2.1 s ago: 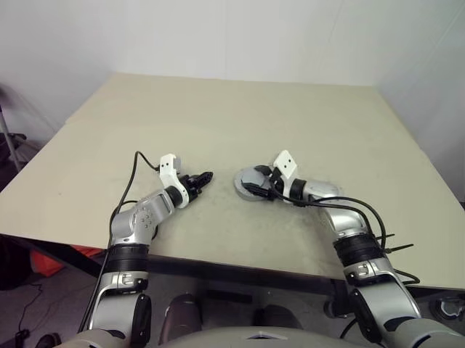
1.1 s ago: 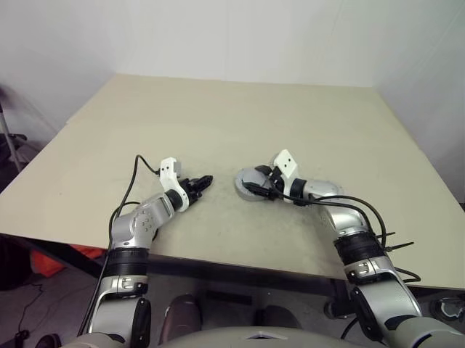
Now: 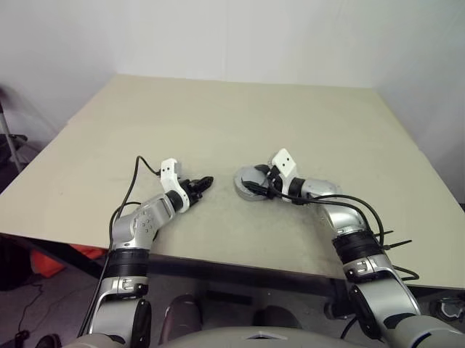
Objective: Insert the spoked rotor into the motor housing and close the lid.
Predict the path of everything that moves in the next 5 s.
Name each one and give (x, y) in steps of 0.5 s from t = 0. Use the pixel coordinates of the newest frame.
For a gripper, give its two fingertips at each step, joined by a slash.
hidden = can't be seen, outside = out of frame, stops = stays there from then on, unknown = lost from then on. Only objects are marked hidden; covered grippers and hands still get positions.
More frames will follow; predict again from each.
gray motor housing: (251, 184) (255, 184) (258, 183) (256, 183) (256, 183) (255, 183) (258, 184) (260, 184) (261, 184) (253, 182) (248, 177)
round gray lid: (251, 180) (255, 179) (258, 178) (256, 178) (256, 178) (255, 179) (258, 179) (261, 179) (261, 179) (253, 177) (248, 173)
left gripper: (214, 177)/(211, 181) (214, 177)/(212, 181) (219, 175)/(216, 179) (237, 169)/(234, 173) (242, 165)/(239, 169) (245, 171)/(242, 175) (247, 175)/(245, 179) (250, 179)/(247, 182) (251, 182)/(248, 185) (245, 182)/(242, 184) (242, 180)/(239, 184)
right gripper: (241, 181)/(254, 167) (246, 181)/(259, 166) (248, 180)/(261, 165) (247, 180)/(260, 165) (247, 179)/(259, 165) (245, 180)/(259, 165) (258, 181)/(268, 173) (271, 182)/(278, 181) (278, 181)/(282, 187) (258, 174)/(265, 184) (242, 170)/(252, 182)

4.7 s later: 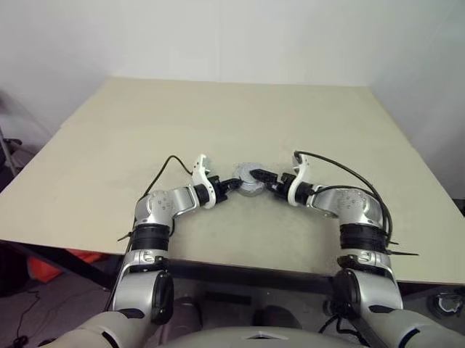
gray motor housing: (250, 181) (246, 175) (238, 162) (230, 150) (225, 143) (222, 144) (222, 143) (222, 141) (219, 144) (188, 152) (155, 162)
round gray lid: (250, 176) (246, 170) (238, 158) (230, 145) (225, 138) (222, 140) (222, 138) (222, 137) (219, 140) (188, 149) (154, 158)
left gripper: (243, 181)/(240, 184) (242, 180)/(239, 183) (222, 169)/(220, 173) (203, 159)/(200, 163) (197, 148)/(197, 158) (217, 134)/(217, 157) (217, 134)/(217, 154) (218, 133)/(217, 151) (215, 136)/(214, 153) (170, 142)/(171, 159) (104, 142)/(107, 163)
right gripper: (249, 172)/(258, 184) (238, 169)/(248, 181) (233, 155)/(242, 169) (228, 141)/(235, 157) (224, 133)/(231, 150) (219, 136)/(228, 153) (220, 134)/(229, 151) (221, 132)/(229, 150) (218, 130)/(230, 151) (221, 128)/(232, 148) (223, 134)/(235, 152)

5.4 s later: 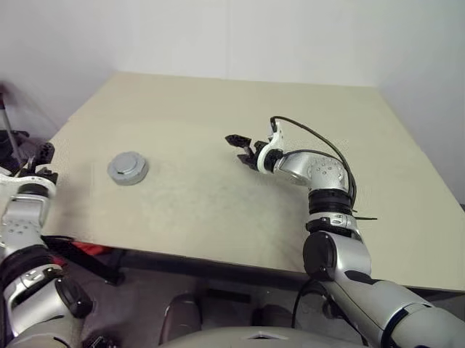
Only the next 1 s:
left gripper: (51, 143)/(56, 167) (129, 149)/(121, 157) (217, 159)/(195, 147)
right gripper: (225, 138)/(237, 155) (244, 159)/(258, 158) (272, 178)/(286, 159)

